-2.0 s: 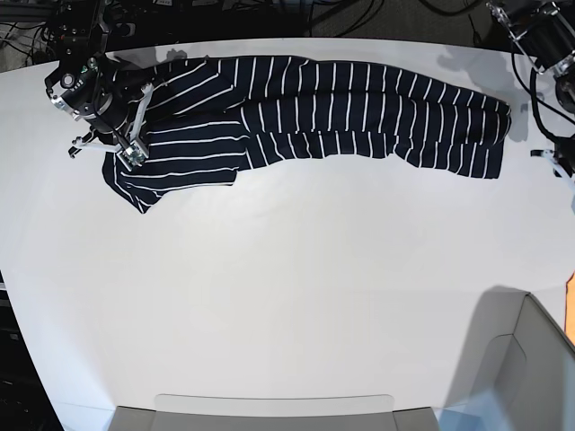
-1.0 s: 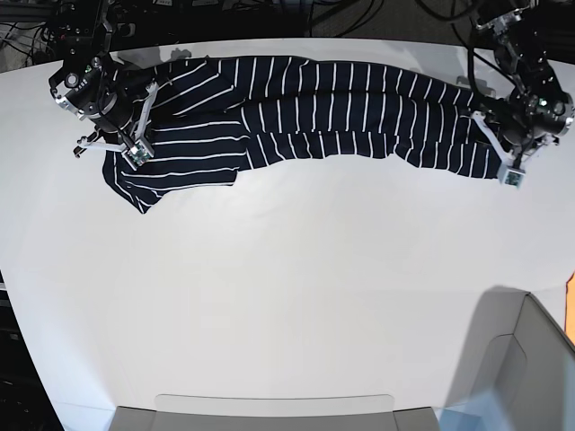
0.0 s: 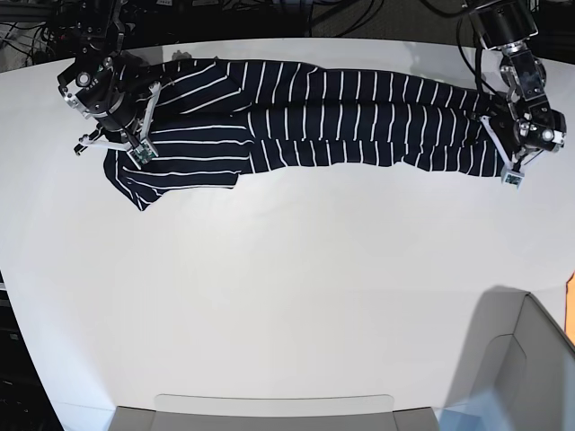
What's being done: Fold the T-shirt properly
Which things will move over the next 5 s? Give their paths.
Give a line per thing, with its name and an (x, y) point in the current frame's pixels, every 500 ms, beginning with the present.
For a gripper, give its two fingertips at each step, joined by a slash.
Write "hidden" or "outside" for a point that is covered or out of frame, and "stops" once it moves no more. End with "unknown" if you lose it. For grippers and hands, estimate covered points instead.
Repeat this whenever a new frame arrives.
navy white-striped T-shirt: (290, 125) (289, 125) (293, 125) (295, 133) (287, 142) (289, 142) (295, 144) (304, 144) stops
left gripper: (127, 137)/(132, 135) (126, 137)/(131, 135) (127, 137)/(132, 135) (128, 136)/(134, 133) (127, 137)/(132, 135) (126, 141)/(134, 137) (121, 158)/(144, 147) (113, 166)/(155, 149) (86, 163)/(141, 145) (61, 163)/(120, 153) (52, 167)/(110, 166)
right gripper: (481, 125)/(481, 119) (477, 123)/(477, 117) (494, 128)/(494, 122) (506, 152)/(506, 145) (495, 175)/(495, 169) (499, 175)/(499, 168) (509, 172)/(509, 165) (519, 164)/(519, 158) (524, 161)/(524, 154) (527, 175)/(527, 169) (512, 194)/(512, 187)

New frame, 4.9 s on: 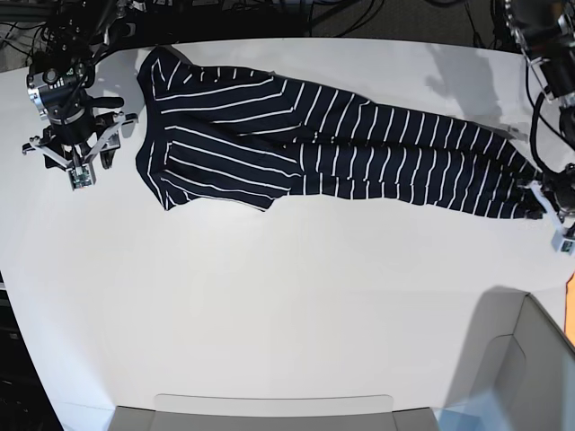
navy white-striped T-shirt: (313, 146) (287, 142) (279, 140) (272, 139) (268, 138) stops
left gripper: (49, 166)/(108, 166) (63, 169)/(120, 165) (73, 171)/(131, 166) (75, 171)/(135, 165) (76, 168)/(135, 163) (77, 166)/(136, 160) (78, 163)/(137, 157) (77, 163)/(137, 157) (77, 164)/(137, 158) (77, 167)/(135, 162) (83, 159)/(124, 152)
right gripper: (532, 195)/(532, 189) (434, 189)/(432, 183) (366, 167)/(364, 161) (316, 154)/(315, 147) (301, 145)/(300, 138) (280, 138)/(280, 126) (297, 147)/(297, 132) (385, 177)/(383, 170) (342, 144)/(341, 137) (318, 132)/(317, 125) (312, 168)/(311, 161)

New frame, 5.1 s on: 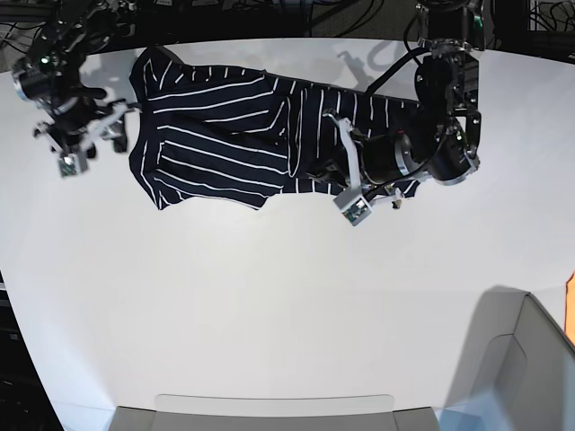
navy white-striped T-shirt: (265, 137) (265, 137) (268, 137) (273, 141) (248, 162) (241, 183) (246, 205) (269, 206) (274, 199) (279, 198) (284, 198)
left gripper: (84, 156)/(121, 149) (119, 119)/(129, 115) (173, 141)/(178, 133) (225, 147)/(229, 140) (181, 175)/(184, 168) (192, 206)/(196, 200) (242, 239)/(245, 233) (300, 237)/(303, 230) (341, 218)/(346, 211) (298, 219)/(313, 202) (258, 205)/(268, 194)
right gripper: (311, 176)/(309, 170) (320, 175)/(318, 169) (355, 196)/(353, 189) (361, 191)/(359, 186) (380, 193)/(378, 187) (402, 182)/(400, 177) (426, 164)/(424, 158) (431, 153)/(429, 148) (432, 152)/(430, 146) (401, 154)/(399, 149) (352, 157)/(350, 151)

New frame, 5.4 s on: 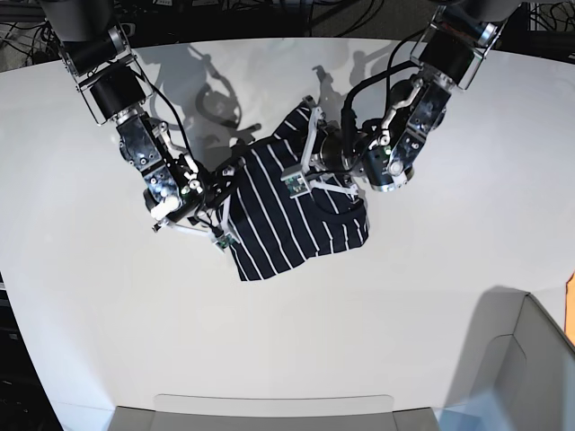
navy white-striped T-shirt: (287, 198) (307, 202) (326, 214) (346, 239) (365, 263) (380, 275) (385, 270) stops
left gripper: (226, 194)/(232, 188) (168, 212)/(186, 206) (132, 217)/(157, 211) (130, 203)/(154, 198) (129, 188)/(151, 185) (129, 178)/(148, 175) (131, 173)/(145, 172) (155, 162)/(164, 162) (176, 141)/(181, 140) (166, 81)/(172, 80) (158, 32)/(164, 31)
right gripper: (313, 160)/(311, 154) (332, 199)/(330, 192) (348, 230)/(346, 223) (359, 251)/(356, 245) (370, 271)/(366, 267) (386, 282)/(381, 279) (409, 277)/(403, 275) (456, 237)/(451, 235) (518, 172)/(513, 171) (505, 110)/(500, 109) (486, 47)/(481, 46)

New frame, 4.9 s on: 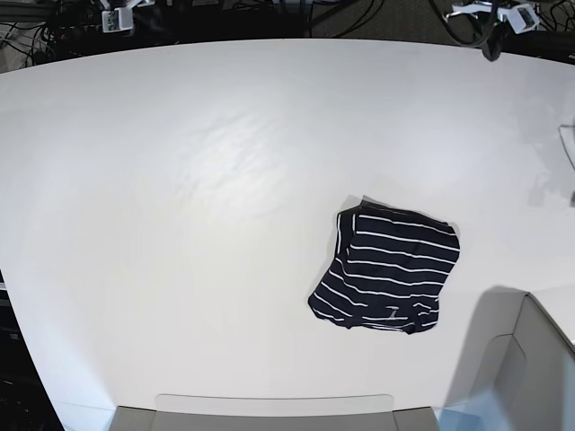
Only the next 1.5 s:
right gripper: (494, 60)/(489, 59) (471, 21)/(465, 20) outside outside

